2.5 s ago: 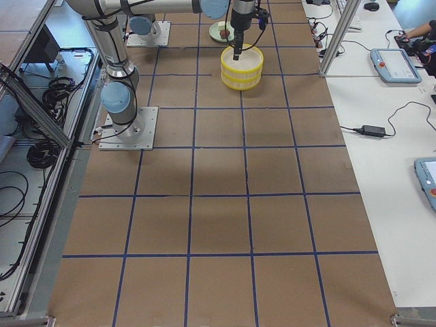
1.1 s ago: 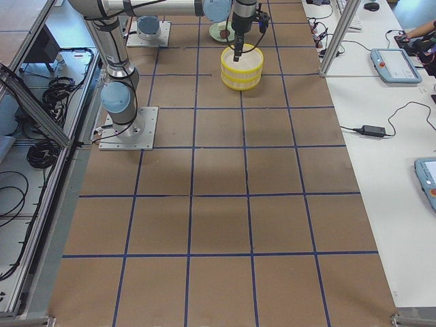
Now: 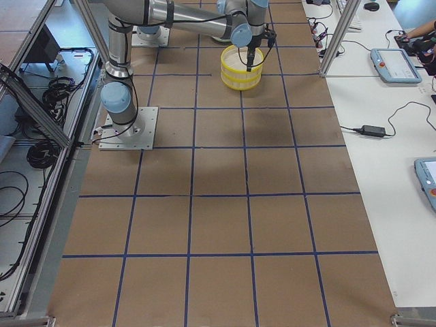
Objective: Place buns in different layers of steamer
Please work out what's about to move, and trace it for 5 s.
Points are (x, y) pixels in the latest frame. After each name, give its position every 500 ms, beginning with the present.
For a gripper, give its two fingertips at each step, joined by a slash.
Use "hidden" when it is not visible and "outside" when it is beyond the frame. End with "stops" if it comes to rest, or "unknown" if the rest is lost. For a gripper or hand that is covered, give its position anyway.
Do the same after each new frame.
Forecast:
yellow steamer layer: (242, 64) (242, 64) (242, 64) (242, 64) (242, 67) (243, 73) (244, 79) (244, 86) (243, 89) (244, 82) (245, 68)
right gripper: (249, 72)/(249, 67) (245, 73)/(246, 69) (243, 78)/(244, 73) (243, 78)/(243, 75) (244, 80)/(244, 78) (246, 86)/(246, 84) (248, 92)/(249, 90) (249, 99)/(250, 97) (249, 102)/(250, 100) (248, 95)/(249, 93) (246, 83)/(247, 81)
left gripper: (230, 35)/(230, 31) (230, 35)/(230, 31) (229, 35)/(229, 31) (228, 35)/(228, 32) (229, 34)/(229, 31) (230, 31)/(230, 29) (232, 29)/(232, 27) (236, 39)/(236, 37) (240, 47)/(240, 45) (240, 45)/(240, 42) (234, 36)/(234, 32)

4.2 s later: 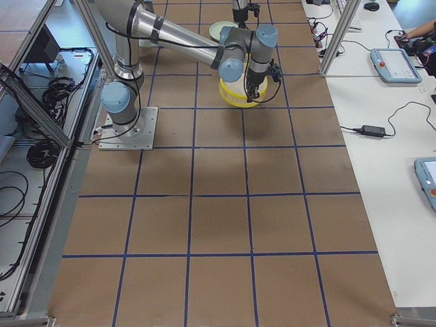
yellow steamer layer: (243, 89) (244, 75) (245, 66) stops
right gripper: (249, 102)/(250, 100) (247, 89)/(248, 87) (245, 80)/(246, 78) (244, 79)/(245, 77) (243, 77)/(244, 75) stops
left gripper: (243, 49)/(243, 46) (237, 41)/(237, 37) (233, 35)/(233, 31) stops

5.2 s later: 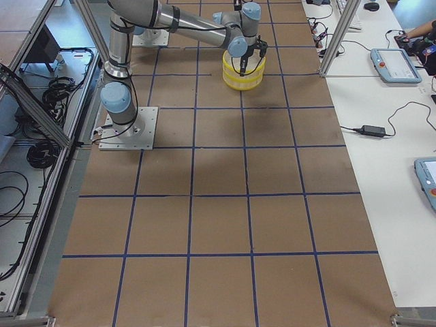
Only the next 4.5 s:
right gripper: (242, 76)/(243, 72) (245, 73)/(246, 69) (247, 69)/(248, 65) (242, 63)/(242, 59) (236, 57)/(237, 53) (233, 55)/(234, 52) stops
left gripper: (235, 33)/(235, 29) (231, 34)/(231, 30) (227, 35)/(227, 32) (235, 37)/(235, 34) (242, 39)/(242, 36) (246, 38)/(246, 35) (246, 36)/(246, 32) (246, 32)/(246, 28) (244, 30)/(244, 26) (240, 30)/(240, 26)

